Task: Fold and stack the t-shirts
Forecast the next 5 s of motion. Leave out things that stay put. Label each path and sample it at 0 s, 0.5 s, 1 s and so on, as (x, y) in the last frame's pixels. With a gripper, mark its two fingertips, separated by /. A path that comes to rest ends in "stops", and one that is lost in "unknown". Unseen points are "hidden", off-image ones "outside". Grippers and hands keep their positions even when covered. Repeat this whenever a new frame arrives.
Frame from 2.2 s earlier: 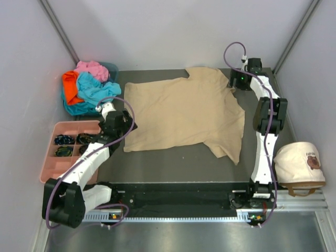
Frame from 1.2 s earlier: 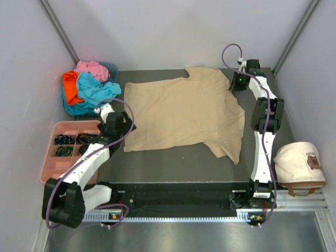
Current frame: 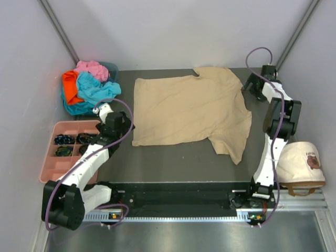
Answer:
robot's left gripper: (114, 132)/(130, 123) (119, 132)/(133, 124) (121, 134)/(135, 126) (124, 135)/(138, 127) (125, 134)/(139, 127) (125, 134)/(139, 127) (124, 134)/(138, 126) (124, 136)/(138, 129) (127, 144)/(138, 138) (131, 143)/(136, 140) (134, 142)/(135, 142)
robot's right gripper: (244, 91)/(257, 99) (226, 101)/(242, 108) (237, 135)/(253, 145) (232, 154)/(245, 163) (235, 158)/(247, 166) (235, 158)/(244, 164) (234, 159)/(238, 162) (236, 160)/(236, 160) stops

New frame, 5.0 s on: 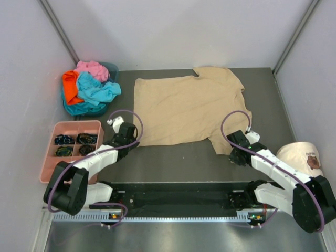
beige t-shirt: (194, 110) (194, 110) (194, 110) (194, 108) (193, 107) (193, 104) (193, 102) stops
robot's left gripper: (133, 143)/(135, 142) (132, 139)/(132, 139) (129, 137)/(129, 137) (129, 138)/(129, 138) (128, 133)/(128, 133) (131, 123)/(131, 123) (129, 117)/(129, 117) (130, 112)/(130, 112) (132, 111)/(132, 111) stops
robot's right gripper: (235, 159)/(235, 159) (236, 155)/(236, 155) (247, 145)/(247, 145) (256, 145)/(256, 145) (253, 136)/(253, 136) (252, 114)/(252, 114) (251, 105)/(251, 105) (247, 95)/(247, 95) (244, 98)/(244, 98) (246, 97)/(246, 97) (245, 95)/(245, 95)

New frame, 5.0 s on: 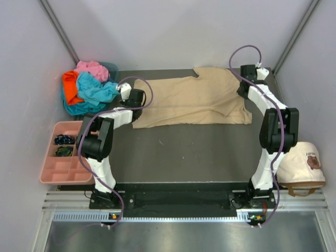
robot's left gripper: (131, 108)/(131, 108) (123, 110)/(135, 104) (124, 104)/(139, 96) (131, 112)/(146, 106) (130, 112)/(145, 106) (129, 113)/(145, 106) (128, 113)/(144, 106) (126, 114)/(142, 108) stops
robot's right gripper: (245, 95)/(245, 95) (243, 92)/(252, 98) (242, 97)/(253, 104) (226, 105)/(232, 109) (224, 110)/(229, 113) (225, 113)/(226, 113) (224, 106)/(224, 106) (217, 98)/(217, 98) (214, 93)/(214, 93) (208, 91)/(214, 94) (207, 84)/(216, 89)

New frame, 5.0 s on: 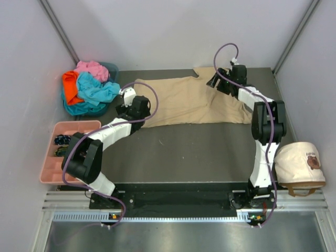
robot's right gripper: (207, 84)/(216, 89) (208, 85)/(218, 90) (203, 91)/(213, 96) (202, 93)/(212, 97) (204, 96)/(213, 100) (203, 96)/(212, 100) (194, 93)/(202, 97) (194, 93)/(202, 96) (215, 83)/(229, 88) (243, 109)/(256, 118) (244, 115)/(251, 122)

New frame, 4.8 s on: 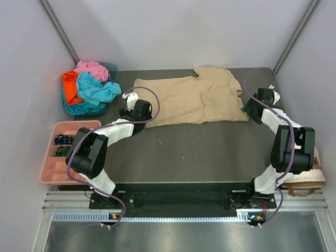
robot's left gripper: (129, 121)/(145, 116) (129, 122)/(144, 116) (128, 124)/(143, 118) (127, 125)/(142, 120) (126, 125)/(141, 119) (134, 123)/(140, 121) (136, 122)/(136, 122) (133, 122)/(133, 122) (133, 122)/(133, 122) (127, 125)/(133, 122) (125, 121)/(132, 117)
robot's right gripper: (245, 111)/(254, 118) (245, 117)/(249, 120) (248, 119)/(248, 119) (252, 121)/(252, 121) (253, 122)/(253, 122) (253, 122)/(253, 122) (253, 122)/(253, 122) (255, 122)/(255, 122) (256, 122)/(256, 122) stops

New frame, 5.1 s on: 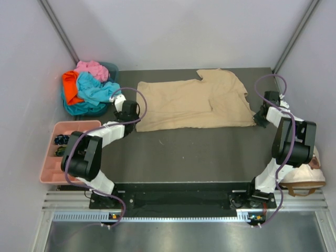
robot's left gripper: (127, 121)/(134, 117) (127, 118)/(141, 111) (134, 114)/(142, 110) (138, 112)/(139, 112) (134, 111)/(134, 111) (132, 108)/(133, 108) (127, 108)/(131, 107) (121, 107)/(128, 102) (133, 117)/(147, 110) (134, 125)/(148, 118) (134, 129)/(148, 122)
robot's right gripper: (258, 123)/(258, 123) (258, 123)/(258, 123) (257, 123)/(257, 123) (257, 123)/(257, 123) (257, 123)/(257, 123) (257, 123)/(257, 123) (256, 123)/(256, 123) (256, 115)/(265, 125) (249, 109)/(261, 120) (243, 115)/(255, 125) (244, 123)/(251, 129)

